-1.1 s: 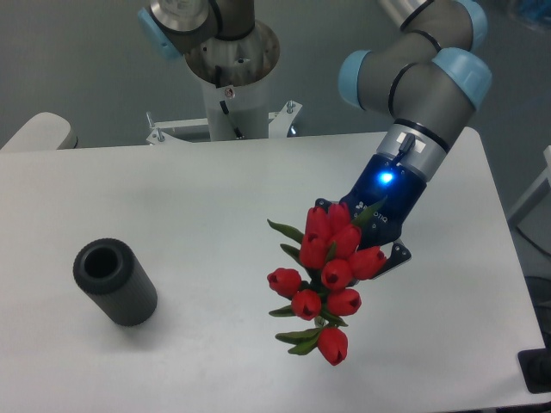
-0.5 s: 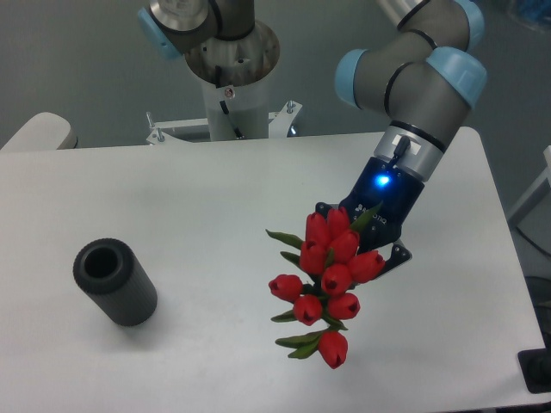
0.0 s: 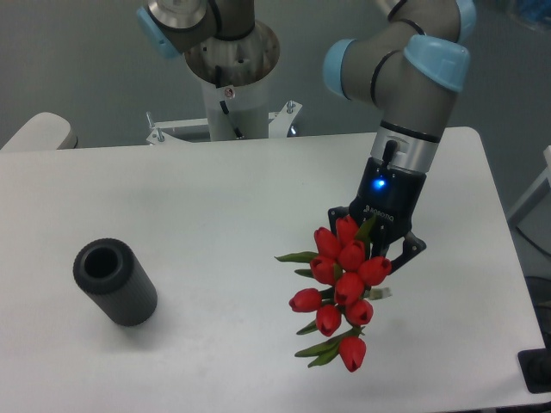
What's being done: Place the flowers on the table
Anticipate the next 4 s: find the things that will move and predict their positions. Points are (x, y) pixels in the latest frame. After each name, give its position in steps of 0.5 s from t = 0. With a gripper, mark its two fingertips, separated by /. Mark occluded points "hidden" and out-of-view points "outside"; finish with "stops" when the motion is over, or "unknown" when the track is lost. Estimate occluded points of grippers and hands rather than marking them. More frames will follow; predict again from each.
red tulip bouquet: (342, 290) (334, 274) (326, 258) (319, 243) (311, 242) (305, 243) stops
gripper: (365, 297)/(346, 287) (375, 278)/(360, 270) (360, 254)/(351, 244) (337, 245)/(328, 234) (332, 250)/(321, 233) (353, 266)/(328, 232) (373, 280)/(338, 246) (381, 305)/(335, 266) (420, 309)/(377, 266)

